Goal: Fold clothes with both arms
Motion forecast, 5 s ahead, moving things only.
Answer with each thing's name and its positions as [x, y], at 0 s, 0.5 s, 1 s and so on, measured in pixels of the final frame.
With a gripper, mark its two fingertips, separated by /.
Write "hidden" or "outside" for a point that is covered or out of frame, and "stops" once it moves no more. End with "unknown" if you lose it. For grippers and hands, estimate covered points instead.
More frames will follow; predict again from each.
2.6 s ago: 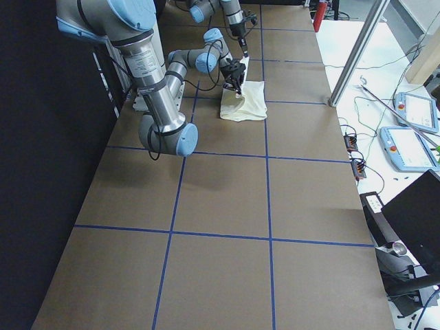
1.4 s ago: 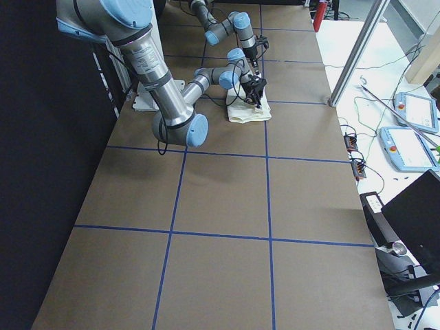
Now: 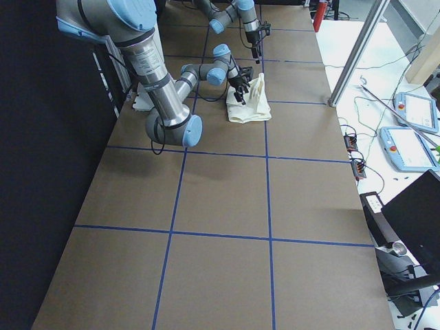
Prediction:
robot's left gripper: [260, 58]/[258, 64] [260, 57]/[258, 64] [259, 57]/[258, 64] [258, 59]/[256, 65] [250, 71]/[245, 75] [248, 80]/[242, 82] [245, 82]/[239, 84] [240, 83]/[239, 84] [237, 81]/[237, 81] [235, 79]/[235, 79] [233, 78]/[229, 77]
robot's right gripper: [247, 94]/[245, 104] [253, 99]/[252, 108] [275, 106]/[273, 115] [294, 106]/[291, 117] [292, 99]/[290, 111] [292, 100]/[289, 112] stops

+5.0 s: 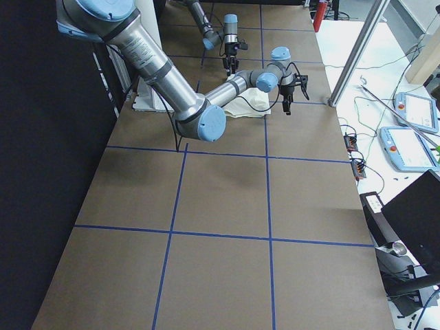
robot's left gripper: [233, 78]/[229, 78] [233, 77]/[227, 76] [231, 78]/[228, 77] [230, 78]/[230, 78] [231, 77]/[231, 77] [234, 73]/[230, 72] [236, 71]/[232, 69] [234, 75]/[231, 74] [233, 78]/[230, 77] [232, 79]/[228, 78] [246, 64]/[243, 62]

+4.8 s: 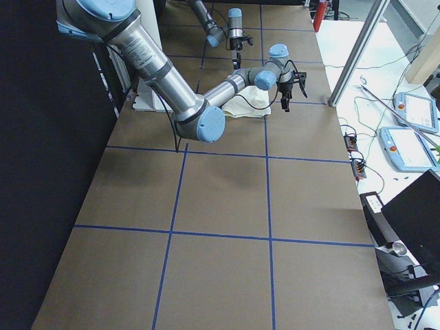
robot's left gripper: [238, 72]/[235, 71] [256, 51]/[251, 50] [258, 48]/[253, 47] [258, 48]/[253, 48] [258, 49]/[253, 48] [258, 49]/[253, 48] [258, 49]/[253, 48] [258, 49]/[253, 48] [261, 53]/[259, 52] [260, 71]/[262, 71] [259, 88]/[265, 89]
robot's right gripper: [290, 100]/[287, 112] [277, 94]/[274, 105] [266, 98]/[263, 104] [262, 96]/[259, 102] [256, 98]/[253, 103] [257, 99]/[255, 102] [260, 102]/[260, 102] [265, 104]/[265, 104] [276, 99]/[273, 105] [286, 98]/[284, 111] [287, 103]/[287, 116]

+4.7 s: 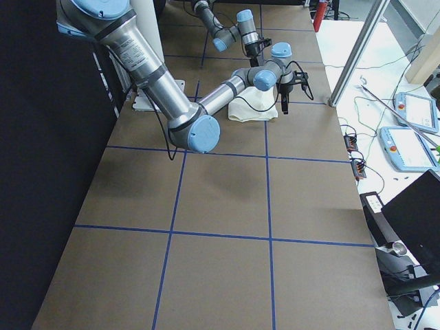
robot's left gripper: [258, 78]/[262, 77] [260, 91]/[267, 92] [260, 92]/[266, 94] [258, 92]/[263, 95] [263, 85]/[268, 87] [266, 81]/[270, 84] [261, 85]/[265, 89] [259, 88]/[263, 91] [263, 81]/[266, 84] [270, 60]/[269, 65] [279, 28]/[274, 36]
robot's right gripper: [287, 101]/[286, 114] [287, 103]/[287, 117] [287, 105]/[286, 118] [287, 105]/[286, 118] [287, 105]/[286, 118] [286, 105]/[286, 118] [286, 105]/[285, 118] [286, 105]/[285, 118] [286, 106]/[285, 119] [285, 115]/[285, 128] [290, 147]/[296, 163]

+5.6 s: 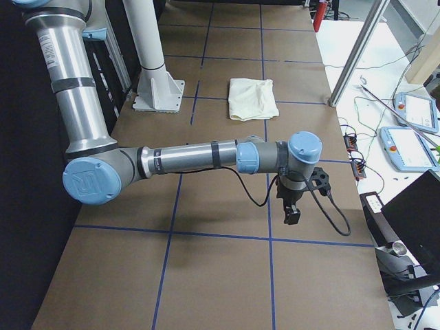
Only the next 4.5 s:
robot's left gripper: outside outside outside outside stops
robot's right gripper: [279, 199]/[286, 222] [246, 231]/[248, 256] [242, 235]/[244, 260] stops

